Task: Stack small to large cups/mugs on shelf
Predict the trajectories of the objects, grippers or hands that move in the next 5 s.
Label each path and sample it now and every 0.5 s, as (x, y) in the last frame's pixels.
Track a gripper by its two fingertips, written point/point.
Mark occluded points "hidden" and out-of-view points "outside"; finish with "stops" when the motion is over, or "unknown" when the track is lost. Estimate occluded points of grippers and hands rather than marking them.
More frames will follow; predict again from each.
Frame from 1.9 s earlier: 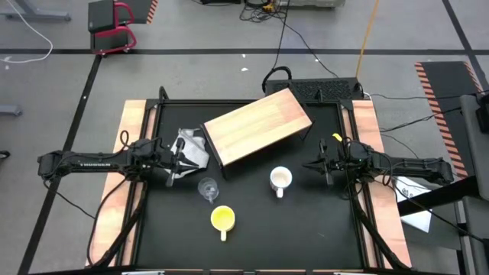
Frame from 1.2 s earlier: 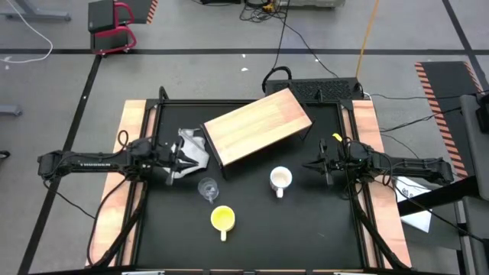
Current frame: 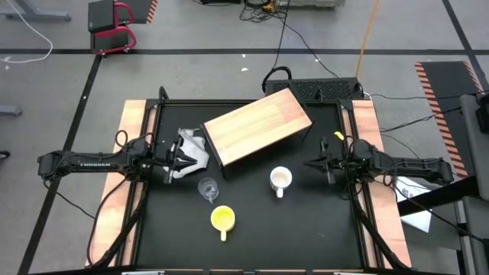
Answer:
left gripper: (197, 163)/(197, 161) (197, 163)/(197, 161) (196, 163)/(196, 161) (199, 169)/(200, 167) (204, 177)/(205, 175) (207, 182)/(208, 180) (206, 184)/(206, 181) (204, 184)/(206, 181) (203, 186)/(206, 180) (203, 188)/(206, 179) (204, 190)/(208, 181)

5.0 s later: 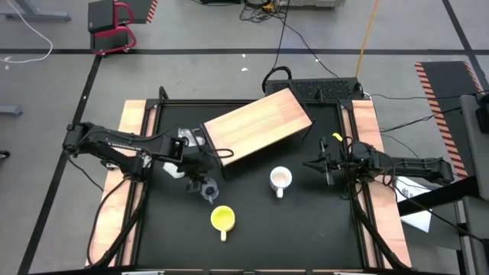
clear plastic cup: (208, 189) (208, 189) (208, 189) (209, 189) (209, 189) (209, 189) (210, 190) (209, 187) (208, 183) (211, 171) (218, 153)
left gripper: (204, 190)/(208, 181) (204, 190)/(209, 181) (204, 191)/(209, 182) (205, 192)/(209, 182) (205, 191)/(209, 183) (205, 190)/(209, 183) (205, 188)/(207, 184) (204, 183)/(206, 180) (202, 177)/(204, 174) (205, 163)/(206, 159) (209, 144)/(210, 141)

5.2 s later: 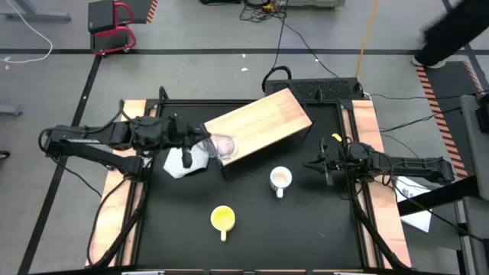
clear plastic cup: (221, 147) (228, 122) (230, 124) (231, 126) (230, 131) (229, 137) (231, 138) (231, 138) (230, 139) (230, 141) (230, 143)
left gripper: (211, 137)/(211, 134) (223, 114)/(222, 111) (224, 117)/(224, 114) (226, 120)/(226, 117) (225, 126)/(226, 123) (225, 132)/(225, 129) (226, 133)/(227, 130) (226, 133)/(227, 130) (225, 134)/(226, 130) (224, 136)/(225, 133) (224, 138)/(225, 135)

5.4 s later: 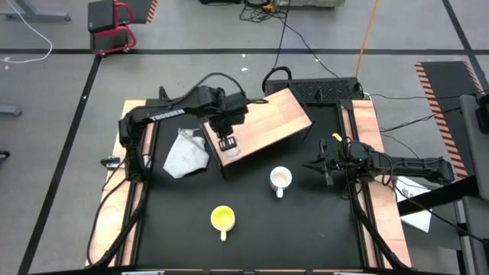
left gripper: (225, 141)/(225, 137) (223, 141)/(224, 138) (222, 142)/(223, 139) (221, 143)/(221, 139) (219, 147)/(221, 137) (218, 147)/(219, 135) (205, 144)/(206, 129) (204, 147)/(204, 137) (203, 151)/(203, 144) (202, 160)/(202, 158) (199, 165)/(199, 163)

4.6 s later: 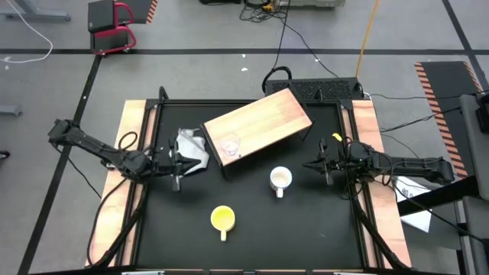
left gripper: (202, 163)/(202, 160) (198, 166)/(198, 163) (204, 169)/(204, 167) (208, 177)/(208, 175) (211, 189)/(211, 186) (214, 200)/(214, 197) (215, 212)/(218, 205) (215, 218)/(220, 209) (214, 220)/(220, 211) stops

